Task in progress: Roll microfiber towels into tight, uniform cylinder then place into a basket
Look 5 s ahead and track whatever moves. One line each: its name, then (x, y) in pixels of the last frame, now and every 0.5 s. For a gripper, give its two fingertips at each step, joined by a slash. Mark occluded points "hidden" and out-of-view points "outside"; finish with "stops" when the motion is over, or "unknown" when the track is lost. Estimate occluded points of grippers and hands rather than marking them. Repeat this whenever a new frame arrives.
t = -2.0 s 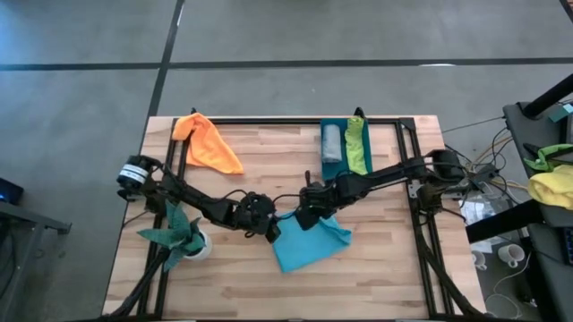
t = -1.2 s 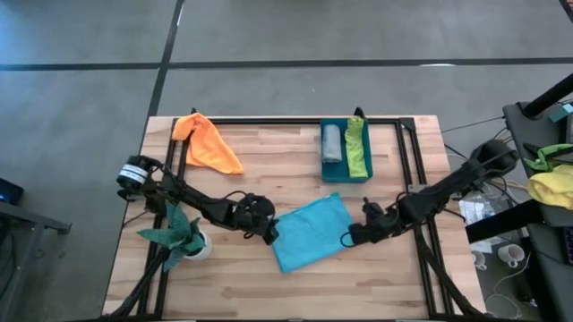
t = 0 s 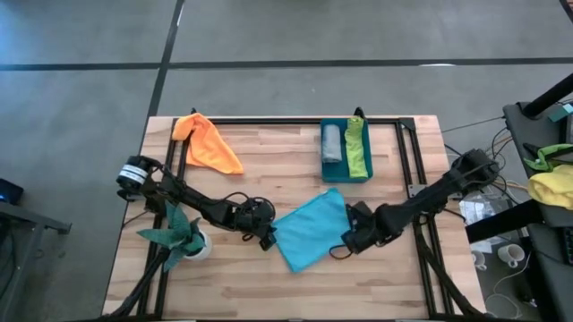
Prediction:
turquoise microfiber towel: (313, 230) (306, 235) (304, 237) (306, 238) (308, 239) (309, 240) (309, 240) (308, 240) (304, 241) (300, 243) (299, 245)
robot's right gripper: (360, 227)/(360, 227) (335, 242)/(335, 242) (324, 252)/(329, 242) (354, 234)/(362, 226) (343, 243)/(356, 244) (341, 245)/(354, 248) (347, 236)/(351, 236) (349, 232)/(349, 232) (323, 255)/(323, 255) (312, 261)/(317, 255) (310, 224)/(321, 217)

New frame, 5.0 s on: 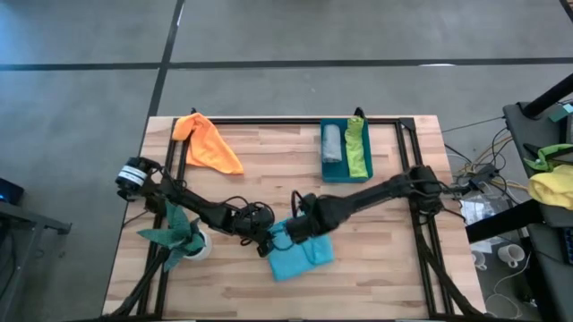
robot's left gripper: (272, 227)/(275, 235) (272, 228)/(275, 235) (271, 228)/(274, 236) (270, 228)/(274, 236) (270, 228)/(273, 236) (280, 227)/(282, 235) (298, 215)/(300, 224) (304, 216)/(306, 224) (303, 214)/(305, 223) (280, 223)/(282, 231) (272, 230)/(274, 239)
robot's right gripper: (310, 224)/(321, 217) (309, 206)/(320, 203) (313, 206)/(314, 206) (297, 220)/(297, 220) (290, 229)/(296, 226) (305, 249)/(313, 238) (312, 261)/(317, 255) (317, 275)/(318, 272) (314, 272)/(316, 268) (298, 245)/(307, 235) (304, 237)/(312, 229)

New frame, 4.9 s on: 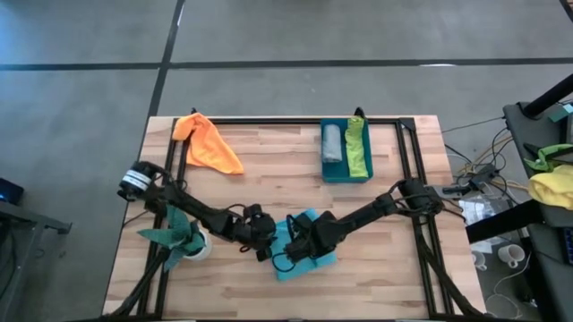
robot's left gripper: (272, 230)/(274, 238) (271, 233)/(273, 241) (270, 237)/(272, 245) (268, 244)/(270, 252) (268, 249)/(270, 258) (267, 250)/(269, 259) (267, 251)/(269, 260) stops
robot's right gripper: (303, 236)/(312, 228) (314, 233)/(323, 226) (310, 238)/(314, 227) (308, 232)/(311, 223) (297, 235)/(299, 226) (296, 232)/(297, 225) (296, 219)/(297, 215) (291, 222)/(292, 217) (292, 223)/(293, 216) (296, 197)/(296, 197) (294, 200)/(294, 200)

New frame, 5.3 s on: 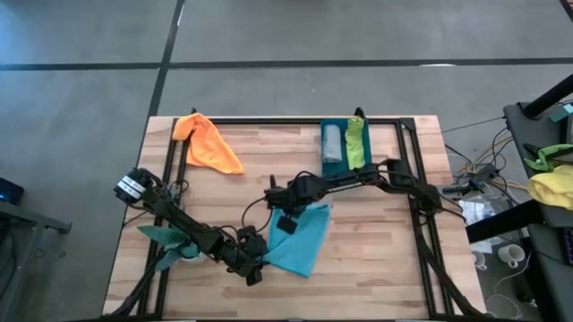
turquoise microfiber towel: (298, 238) (297, 240) (294, 242) (292, 241) (292, 241) (291, 238) (288, 232) stops
robot's left gripper: (266, 254)/(268, 263) (267, 254)/(268, 263) (262, 247)/(263, 257) (277, 217)/(278, 226) (281, 216)/(282, 224) (279, 213)/(279, 213) (278, 205)/(278, 205) (278, 203)/(278, 203) (276, 199)/(276, 199) (277, 193)/(277, 193) (279, 193)/(279, 193)
robot's right gripper: (292, 210)/(292, 210) (287, 213)/(289, 211) (292, 219)/(295, 207) (312, 232)/(313, 220) (311, 232)/(313, 223) (318, 230)/(319, 224) (320, 230)/(320, 230) (316, 210)/(316, 210) (315, 225)/(315, 225) (316, 227)/(316, 227) (318, 230)/(318, 230)

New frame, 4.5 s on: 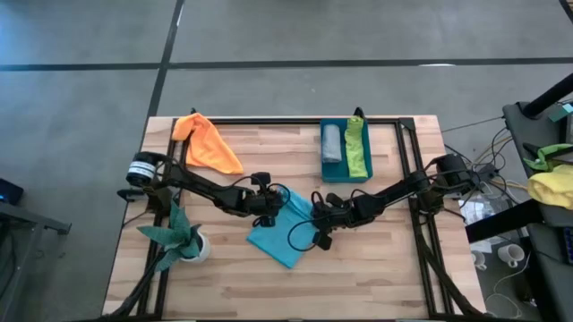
robot's left gripper: (277, 193)/(277, 193) (279, 193)/(279, 193) (280, 193)/(280, 193) (280, 193)/(280, 193) (279, 194)/(279, 194) (275, 189)/(275, 195) (292, 198)/(294, 204) (288, 202)/(289, 208) (288, 201)/(289, 207) (289, 198)/(289, 204) (289, 196)/(290, 202)
robot's right gripper: (316, 227)/(316, 227) (318, 230)/(318, 230) (309, 209)/(309, 209) (297, 209)/(297, 209) (299, 214)/(299, 214) (300, 214)/(300, 214) (301, 213)/(301, 213) (311, 217)/(311, 217) (316, 239)/(316, 239) (318, 233)/(318, 233) (320, 232)/(320, 232)

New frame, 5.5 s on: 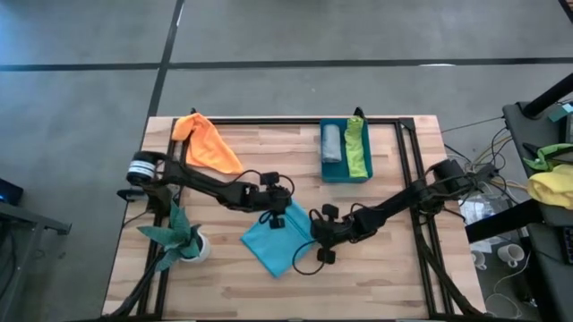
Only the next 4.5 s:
turquoise microfiber towel: (280, 235) (282, 237) (283, 239) (285, 241) (285, 241) (300, 226) (304, 223) (304, 224) (301, 224) (299, 225)
robot's left gripper: (289, 195)/(290, 201) (293, 211)/(293, 217) (292, 215)/(292, 222) (269, 216)/(269, 223) (252, 213)/(253, 220) (272, 228)/(272, 235) (279, 239)/(280, 245) (279, 241)/(279, 247) (273, 238)/(273, 244) (263, 238)/(263, 244)
robot's right gripper: (315, 237)/(315, 236) (317, 234)/(317, 234) (311, 220)/(316, 214) (303, 222)/(308, 216) (305, 220)/(307, 218) (316, 205)/(316, 205) (317, 203)/(317, 203) (312, 207)/(312, 207) (307, 213)/(307, 213) (305, 213)/(305, 212)

